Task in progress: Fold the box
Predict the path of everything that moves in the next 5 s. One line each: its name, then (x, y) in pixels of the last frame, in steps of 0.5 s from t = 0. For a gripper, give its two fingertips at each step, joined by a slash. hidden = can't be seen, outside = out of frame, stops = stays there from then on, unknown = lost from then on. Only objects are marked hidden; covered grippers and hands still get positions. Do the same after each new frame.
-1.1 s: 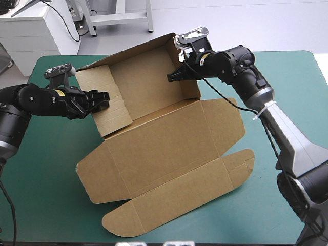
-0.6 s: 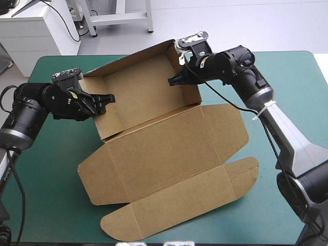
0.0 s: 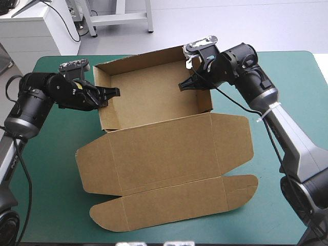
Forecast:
brown cardboard box: (164, 145) (165, 150) (177, 171) (175, 173) (174, 174) (174, 174) (174, 174) (177, 174) (200, 161) (232, 144) (255, 147)
left gripper: (107, 105)/(104, 104) (114, 105)/(111, 105) (134, 120)/(131, 119) (139, 123)/(128, 121) (135, 108)/(123, 106) (123, 91)/(111, 89) (108, 128)/(99, 116) (93, 178)/(88, 161) (83, 206)/(83, 185) (82, 214)/(83, 192) (83, 215)/(83, 193)
right gripper: (200, 89)/(204, 88) (207, 98)/(211, 98) (217, 117)/(221, 116) (212, 123)/(224, 121) (212, 112)/(228, 110) (215, 106)/(231, 104) (215, 119)/(230, 117) (212, 125)/(222, 122) (233, 115)/(237, 114) (271, 104)/(274, 104) (295, 108)/(297, 109)

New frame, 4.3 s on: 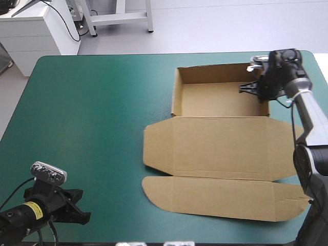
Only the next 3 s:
brown cardboard box: (223, 143) (246, 146) (268, 148) (285, 150) stops
left gripper: (82, 214)/(83, 192) (82, 214)/(83, 193) (83, 215)/(83, 193) (83, 218)/(83, 196) (81, 228)/(82, 203) (78, 232)/(80, 204) (78, 232)/(79, 205)
right gripper: (260, 103)/(265, 102) (285, 107)/(288, 107) (309, 111)/(311, 112) (326, 117)/(327, 118) (303, 157)/(307, 149) (276, 205)/(277, 186) (272, 215)/(273, 195)

